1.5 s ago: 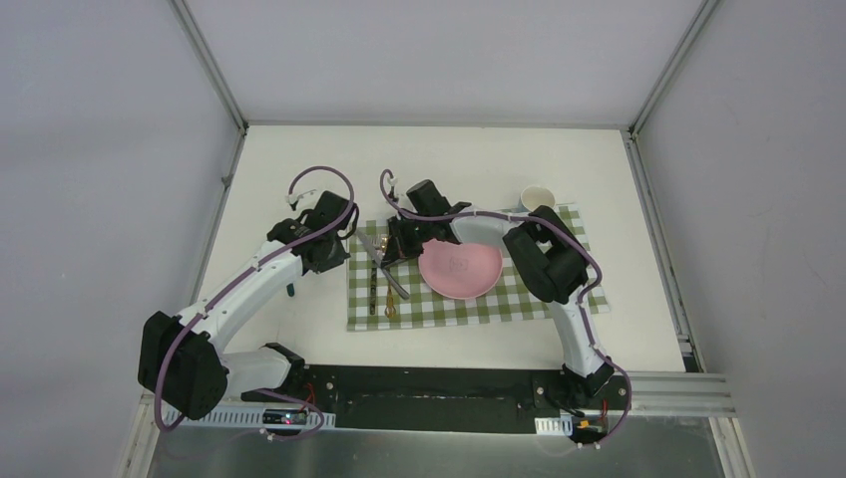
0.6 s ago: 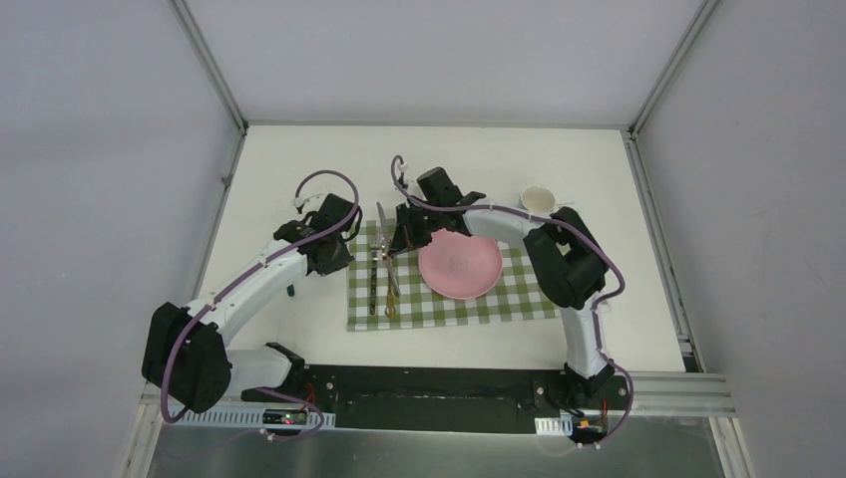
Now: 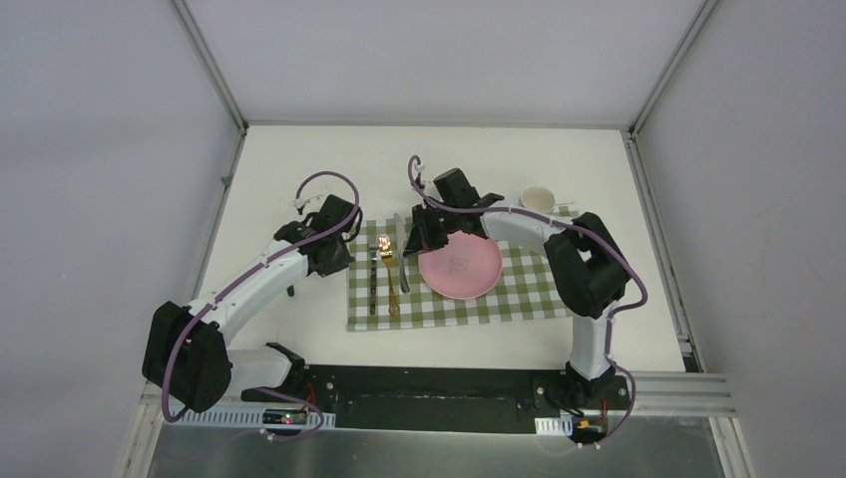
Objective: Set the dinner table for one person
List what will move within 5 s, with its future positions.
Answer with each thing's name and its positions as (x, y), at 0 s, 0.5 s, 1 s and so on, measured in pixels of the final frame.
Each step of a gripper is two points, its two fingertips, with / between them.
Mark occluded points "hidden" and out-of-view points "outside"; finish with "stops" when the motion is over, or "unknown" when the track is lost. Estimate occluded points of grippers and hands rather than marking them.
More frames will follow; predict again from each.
pink plate: (460, 265) (462, 263) (465, 260) (467, 258) (469, 255) (472, 253) (474, 250) (477, 248) (479, 245) (481, 243) (484, 240)
robot's left gripper: (337, 264)/(337, 264) (340, 265)/(340, 265) (352, 254)/(352, 254) (386, 246)/(386, 246) (397, 250)/(397, 250) stops
robot's right gripper: (405, 254)/(405, 254) (398, 254)/(407, 253) (402, 233)/(411, 233) (414, 224)/(422, 225) (410, 222)/(418, 223) (408, 223)/(416, 225) (406, 226)/(414, 228) (401, 232)/(410, 235) (399, 234)/(408, 236) stops

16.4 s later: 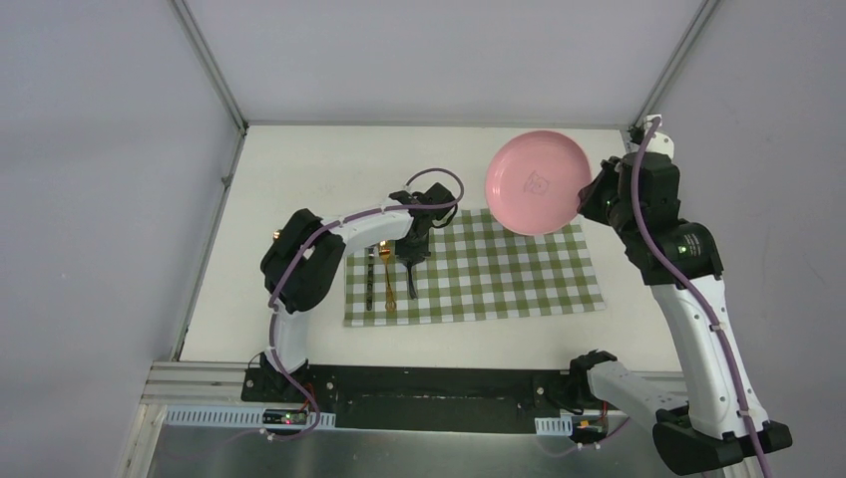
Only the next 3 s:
silver table knife: (408, 260) (417, 260) (426, 260) (453, 261) (484, 261) (501, 262) (510, 263)
pink plate: (538, 182) (536, 177) (533, 171) (532, 168) (530, 165) (529, 164) (523, 163)
robot's left gripper: (407, 261)/(409, 261) (410, 261)/(410, 261) (427, 263)/(427, 263) (454, 267)/(454, 267) (484, 265)/(484, 265) (510, 267)/(510, 267) (479, 280)/(479, 280)
robot's right gripper: (585, 192)/(585, 192) (586, 181)/(586, 181) (582, 181)/(582, 181) (580, 178)/(580, 178) (579, 175)/(579, 175) stops

